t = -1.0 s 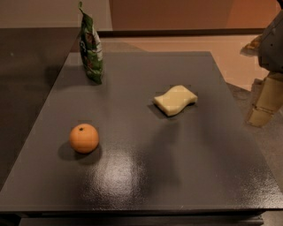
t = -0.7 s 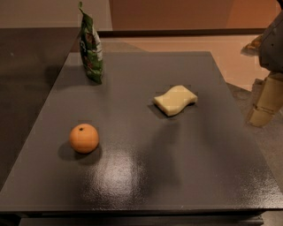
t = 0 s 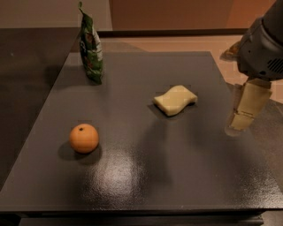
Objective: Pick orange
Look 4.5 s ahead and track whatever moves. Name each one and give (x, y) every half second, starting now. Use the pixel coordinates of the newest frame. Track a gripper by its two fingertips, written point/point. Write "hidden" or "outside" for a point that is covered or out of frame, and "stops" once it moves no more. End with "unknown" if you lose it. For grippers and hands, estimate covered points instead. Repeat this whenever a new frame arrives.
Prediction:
robot gripper: (232, 133)/(221, 58) (201, 139)/(190, 66) (170, 143)/(157, 73) (149, 149)/(137, 80) (129, 156)/(117, 88) (112, 162)/(101, 95) (104, 169)/(92, 101) (95, 172)/(85, 106) (87, 170)/(79, 109) (84, 157)/(79, 118)

